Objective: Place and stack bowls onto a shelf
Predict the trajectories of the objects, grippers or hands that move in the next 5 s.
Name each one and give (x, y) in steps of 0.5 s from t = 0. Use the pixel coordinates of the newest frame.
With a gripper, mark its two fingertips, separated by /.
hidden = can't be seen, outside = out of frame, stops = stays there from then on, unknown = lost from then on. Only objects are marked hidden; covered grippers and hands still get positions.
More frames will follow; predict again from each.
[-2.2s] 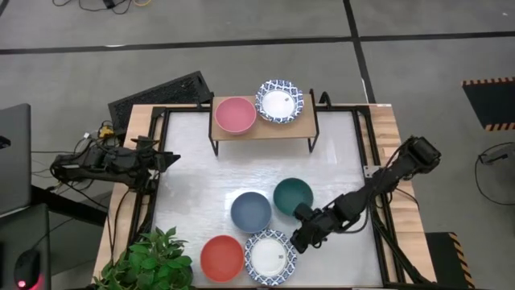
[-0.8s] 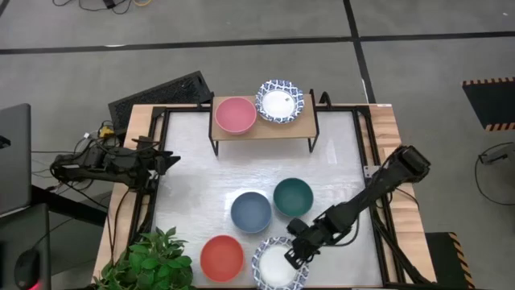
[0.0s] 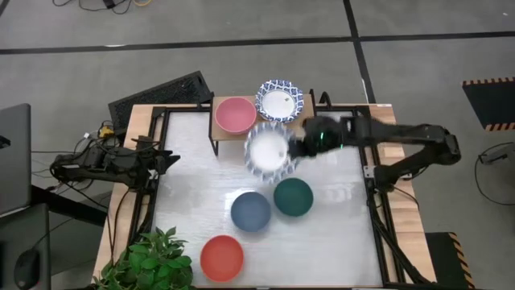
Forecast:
blue and white patterned bowl: (271, 151) (289, 93) (281, 90) (279, 98) (286, 99) stops
right gripper: (288, 147)/(291, 154) (302, 92)/(305, 98) (294, 84)/(298, 90) (292, 87)/(297, 93) (300, 87)/(305, 93) (308, 92)/(314, 99) (310, 123)/(316, 130) (305, 172)/(313, 179) (303, 190)/(311, 195) (299, 192)/(307, 197) (296, 185)/(304, 190)

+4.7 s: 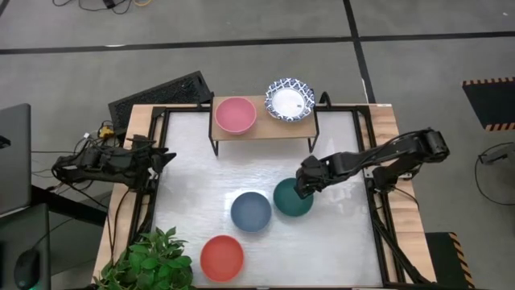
green bowl: (293, 197) (290, 185) (287, 173) (269, 135) (245, 111) (240, 108) (239, 109) stops
right gripper: (298, 192)/(305, 197) (296, 180)/(303, 186) (293, 168)/(301, 174) (278, 132)/(285, 138) (254, 107)/(260, 114) (248, 100)/(255, 106) (248, 95)/(254, 101) (245, 90)/(252, 95) (233, 92)/(240, 98) (229, 103)/(236, 111) (246, 111)/(255, 120)

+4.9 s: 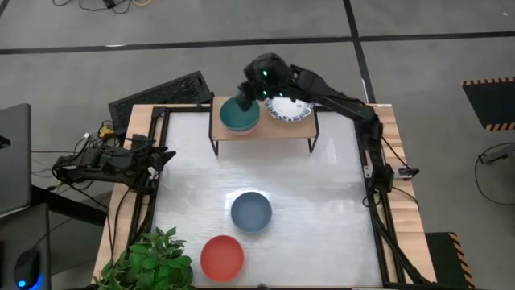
blue bowl: (251, 212) (251, 212) (251, 212) (251, 212) (251, 212) (251, 211) (250, 196) (248, 157) (247, 118) (245, 97) (243, 102)
right gripper: (237, 101)/(245, 110) (281, 151)/(291, 160) (267, 182)/(278, 188) (258, 197)/(265, 197) (250, 209)/(255, 204) (250, 209)/(254, 204) (251, 194)/(255, 191) (255, 155)/(259, 155) (258, 117)/(263, 120) (260, 94)/(265, 99) (257, 94)/(262, 100)

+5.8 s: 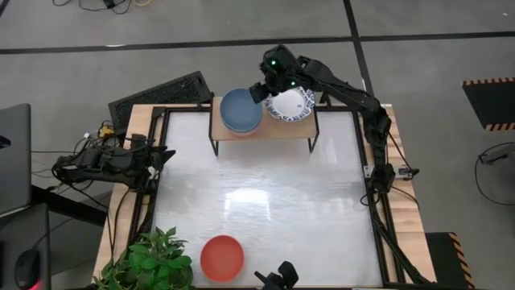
red bowl: (222, 258) (222, 258) (222, 258) (222, 258) (222, 258) (222, 258) (222, 258) (222, 258) (228, 224) (236, 183) (244, 141)
right gripper: (253, 95)/(258, 101) (250, 94)/(256, 100) (247, 93)/(254, 99) (241, 98)/(248, 106) (235, 101)/(246, 115) (236, 186)/(245, 189) (235, 234)/(245, 234) (231, 249)/(239, 249) (237, 221)/(244, 222) (244, 182)/(250, 186) (250, 143)/(257, 149)

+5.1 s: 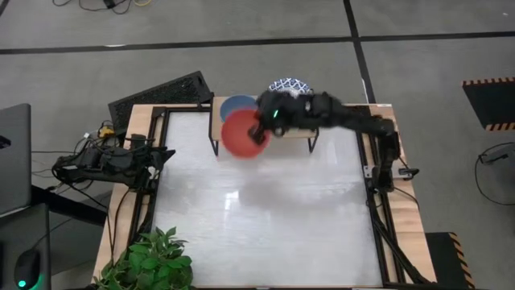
red bowl: (245, 133) (247, 100) (246, 98) (245, 101) (245, 103) (245, 103) (245, 103) (245, 105) stops
right gripper: (252, 135)/(258, 142) (253, 101)/(259, 107) (252, 97)/(258, 102) (252, 96)/(258, 102) (253, 93)/(259, 99) (272, 79)/(278, 77) (291, 64)/(296, 54) (269, 70)/(274, 61) (247, 77)/(253, 68) (249, 88)/(254, 79) (286, 108)/(289, 96)

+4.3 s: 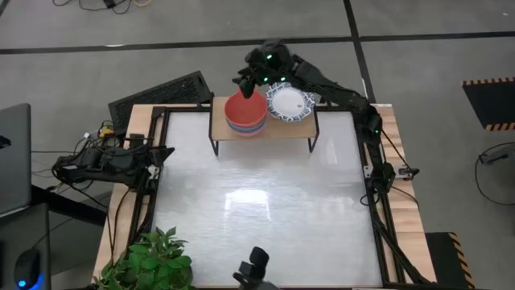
left gripper: (175, 147)/(175, 149) (174, 146)/(174, 148) (173, 145)/(173, 146) (173, 144)/(173, 146) (172, 146)/(178, 149) (173, 145)/(183, 150) (182, 148)/(188, 158) (194, 168)/(192, 183) (196, 178)/(189, 196) (191, 178)/(183, 195) (187, 177)/(178, 195)
right gripper: (233, 81)/(240, 72) (271, 100)/(275, 89) (309, 119)/(310, 106) (318, 148)/(317, 135) (312, 167)/(311, 156) (311, 173)/(309, 163) (311, 173)/(310, 164) (311, 173)/(310, 164) (317, 167)/(315, 160) (327, 158)/(324, 151) (336, 148)/(333, 142)

